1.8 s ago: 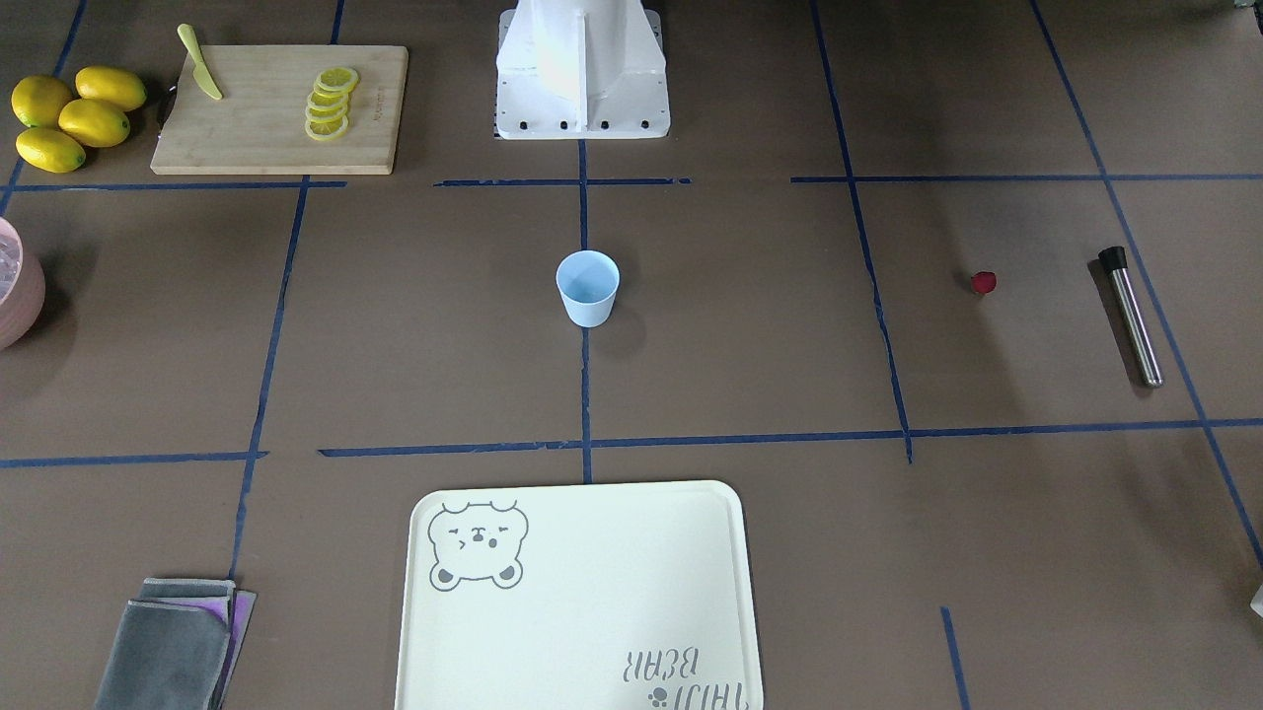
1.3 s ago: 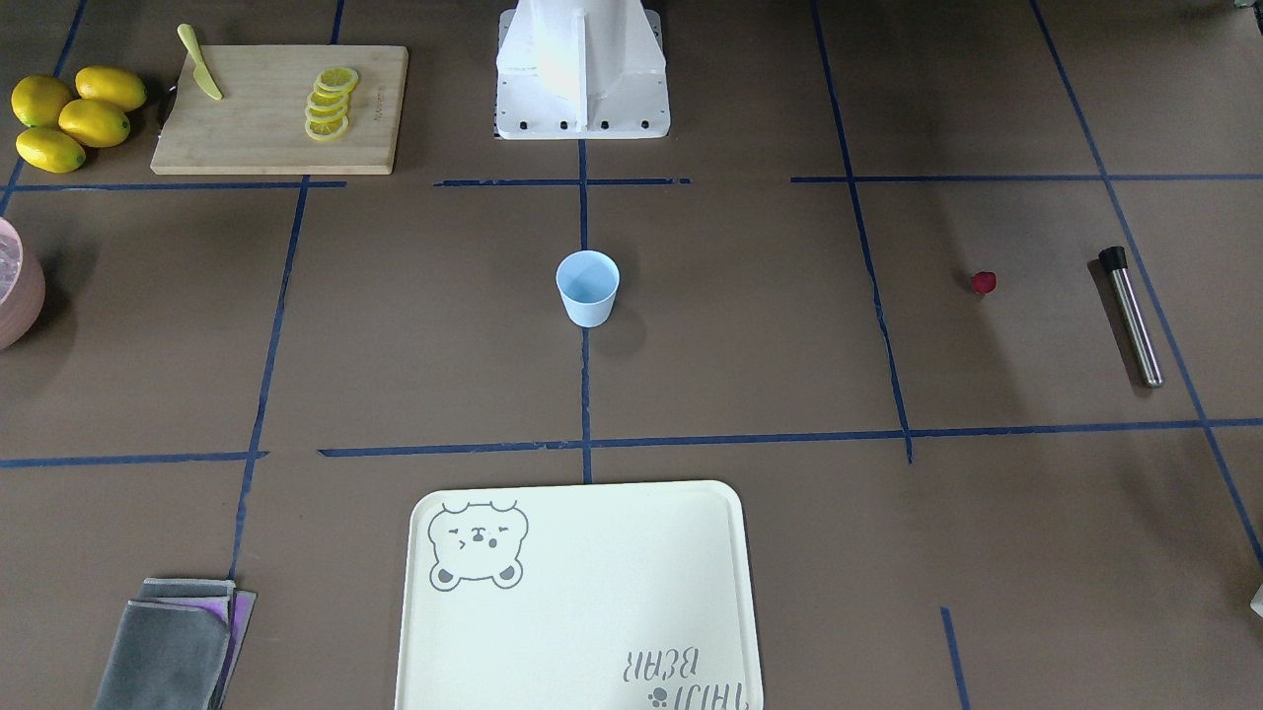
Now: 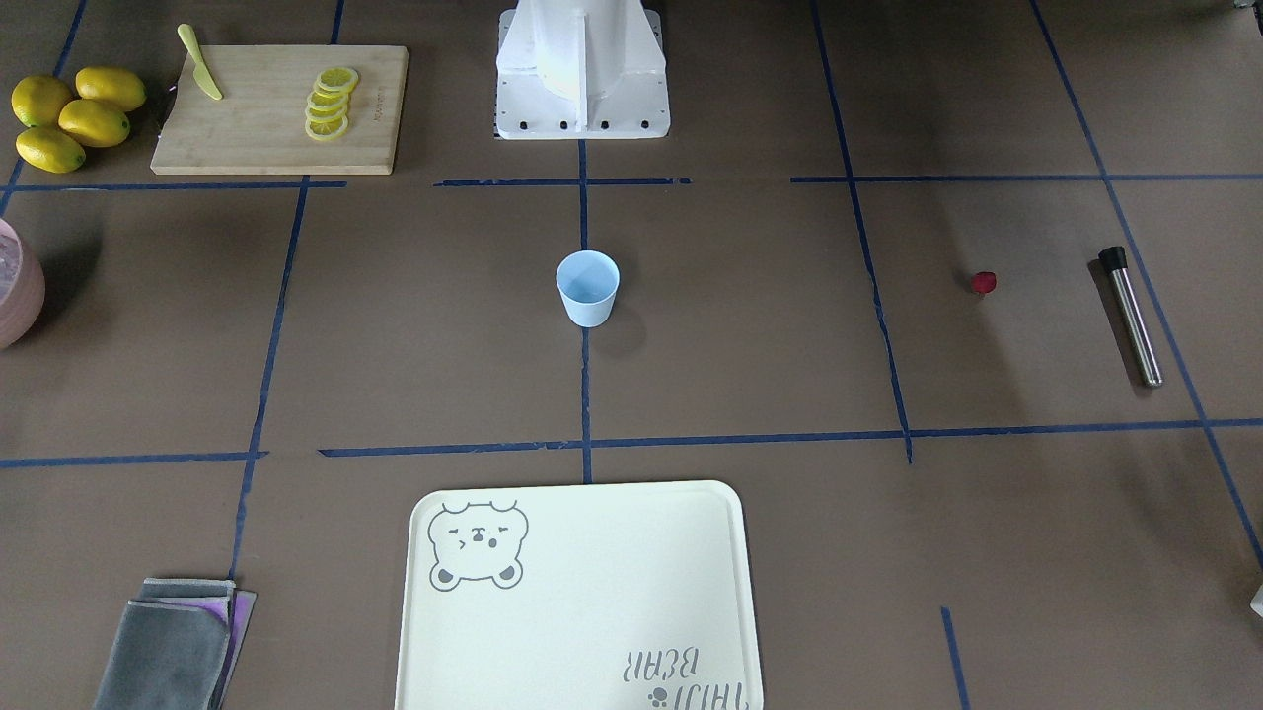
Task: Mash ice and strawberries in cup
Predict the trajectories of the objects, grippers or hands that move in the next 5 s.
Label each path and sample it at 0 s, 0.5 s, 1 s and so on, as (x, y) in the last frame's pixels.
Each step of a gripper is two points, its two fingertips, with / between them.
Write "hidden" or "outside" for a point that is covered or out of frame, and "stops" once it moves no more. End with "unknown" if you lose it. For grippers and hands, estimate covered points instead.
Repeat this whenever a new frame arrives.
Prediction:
clear ice cube: hidden hidden hidden hidden hidden hidden (258, 345) (430, 300) (579, 267) (586, 300) (586, 300)
robot's right gripper: outside outside outside outside outside (24, 351)/outside (286, 350)/(256, 354) (535, 292)/(508, 293) (593, 277)/(567, 277) (606, 273)/(560, 273) (613, 272)/(539, 272)

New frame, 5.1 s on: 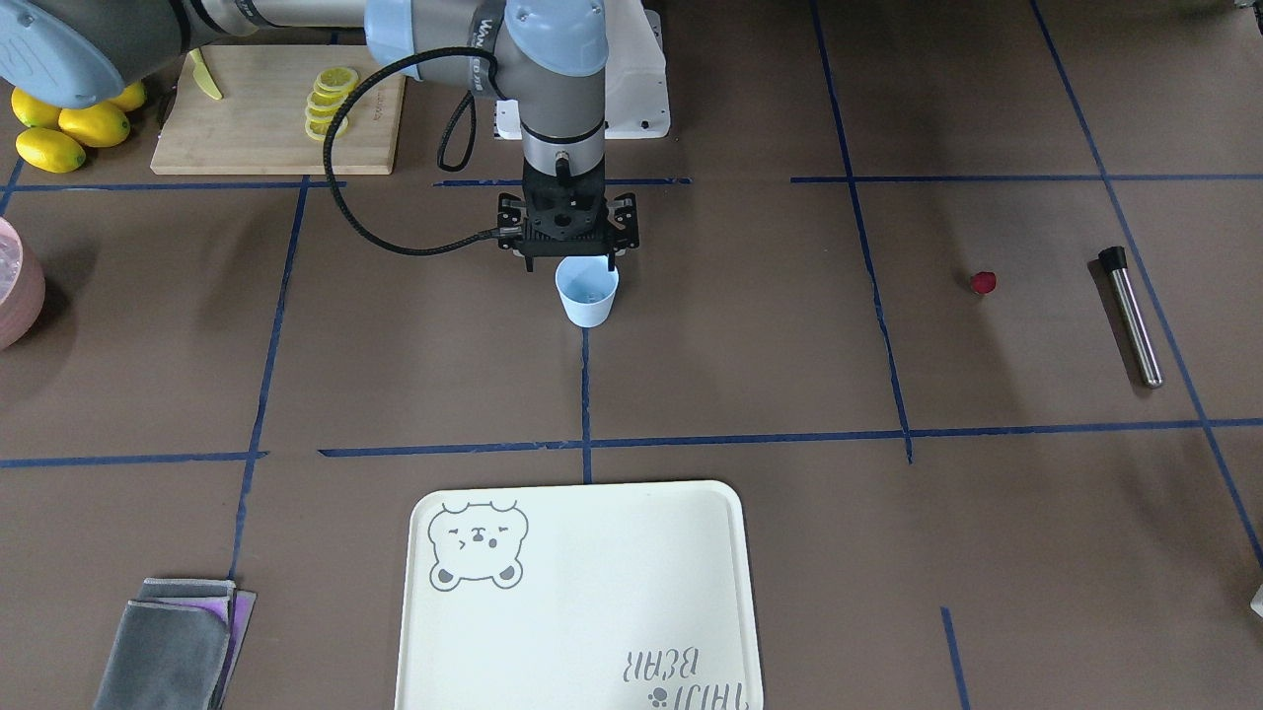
robot's right gripper: (607, 275)/(532, 275) (438, 290)/(355, 297) (186, 283)/(94, 302) (14, 237)/outside outside outside outside outside outside outside outside

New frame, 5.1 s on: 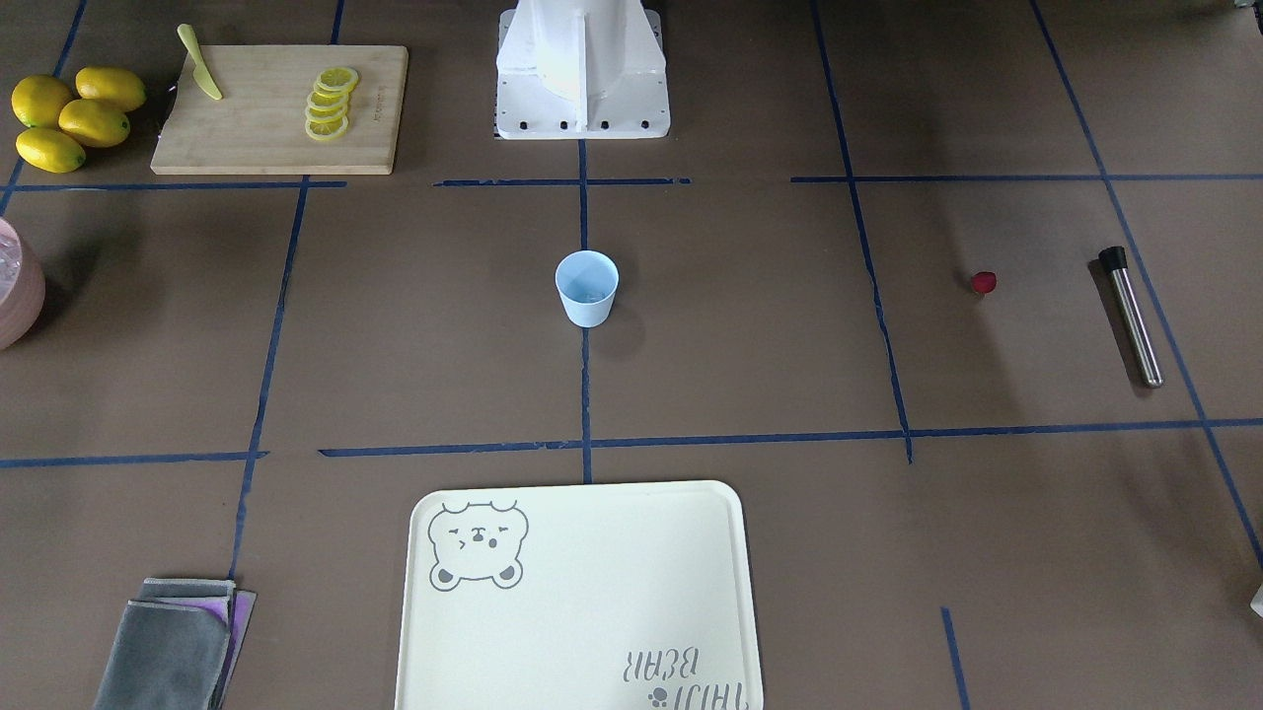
clear ice cube: hidden hidden (197, 279) (408, 254) (475, 263) (542, 272) (584, 280) (585, 286) stops
robot's right gripper: outside outside (211, 290)/(186, 292) (443, 259)/(420, 259) (581, 261)/(559, 259) (604, 290)/(584, 288) (600, 290)/(569, 287) (622, 282)/(550, 276) (574, 291)/(497, 291) (341, 283)/(253, 297) (97, 264)/(3, 286)

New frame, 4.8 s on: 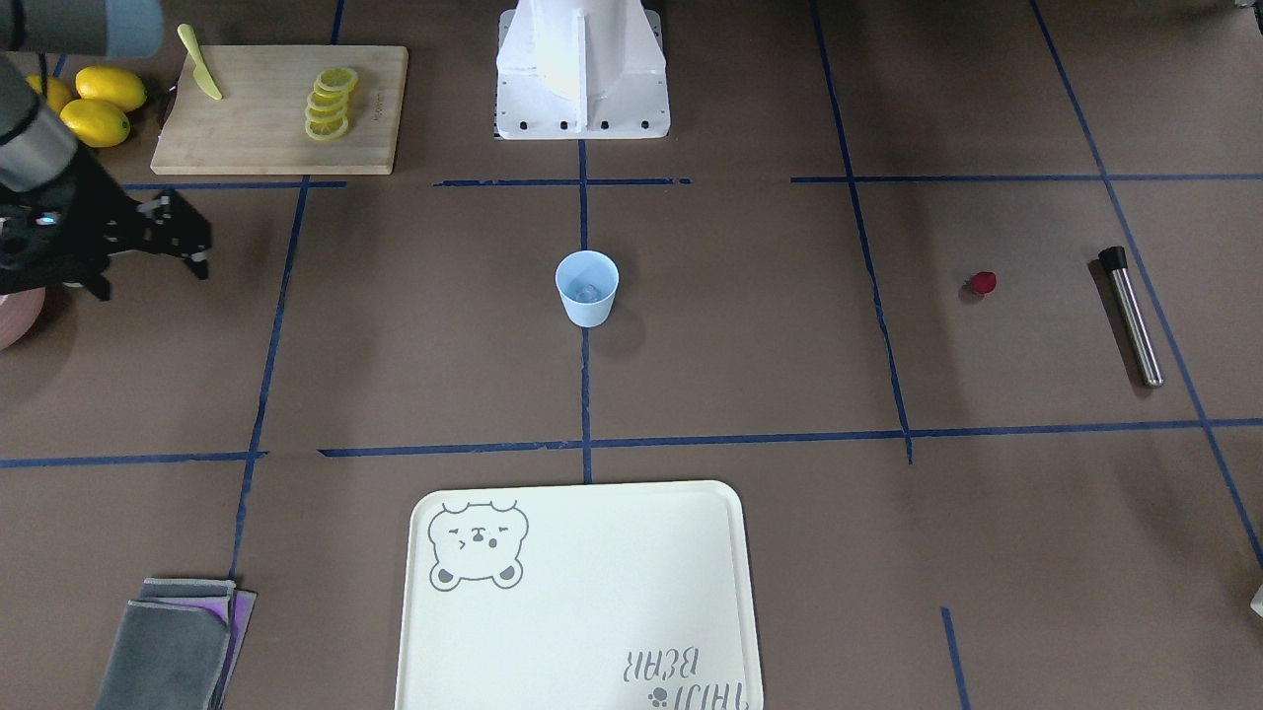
clear ice cube: hidden hidden hidden hidden hidden hidden hidden hidden hidden (211, 272) (389, 259)
robot's right gripper: (192, 278)/(99, 297) (19, 243)/outside outside outside outside outside outside outside outside (146, 276)/(116, 282) (432, 267)/(405, 269)

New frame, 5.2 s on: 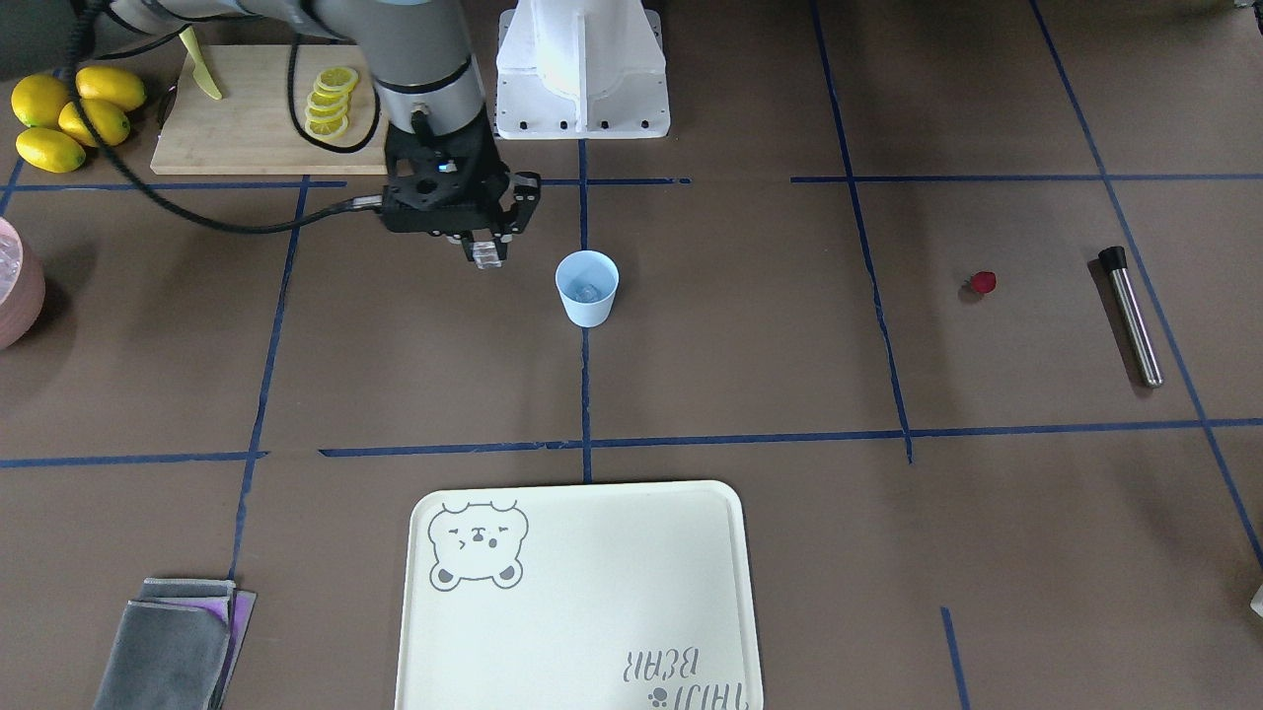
clear ice cube: (485, 252) (551, 262) (596, 273) (594, 287) stops
robot's right gripper: (502, 262)/(476, 263) (606, 275)/(583, 274) (602, 287)/(580, 286) (605, 287)/(568, 285) (625, 280)/(553, 277) (597, 289)/(522, 288) (384, 327)/(297, 338) (78, 319)/outside outside outside outside

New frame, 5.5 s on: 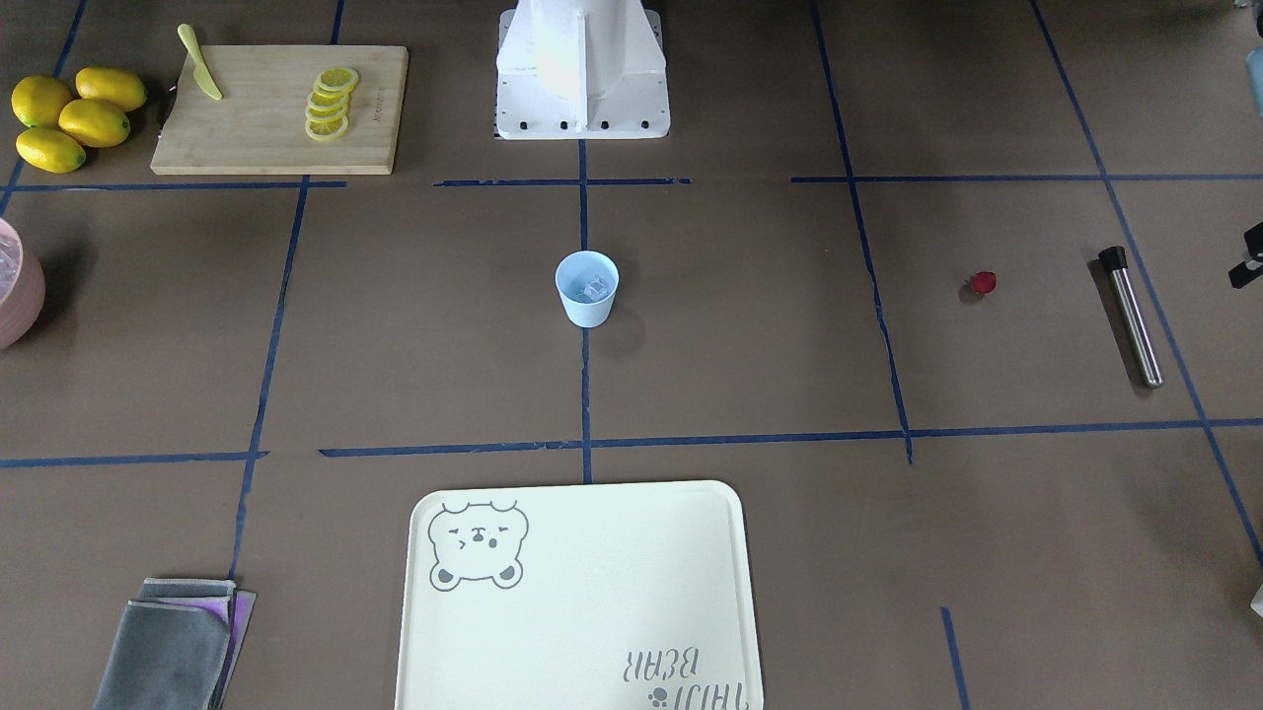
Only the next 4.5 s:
red strawberry: (983, 282) (983, 282) (983, 282) (983, 282) (983, 282) (983, 282) (981, 281) (963, 269) (846, 251) (728, 233)
robot's left gripper: outside/(1243, 280) (1168, 302)/(1096, 293) (1066, 294)/(1001, 288) (1031, 288)/(968, 282) (1022, 282)/(961, 276) (1009, 283)/(963, 278) (988, 283)/(968, 281) (972, 271)/(950, 268) (902, 244)/(876, 242) (736, 232)/(710, 233)

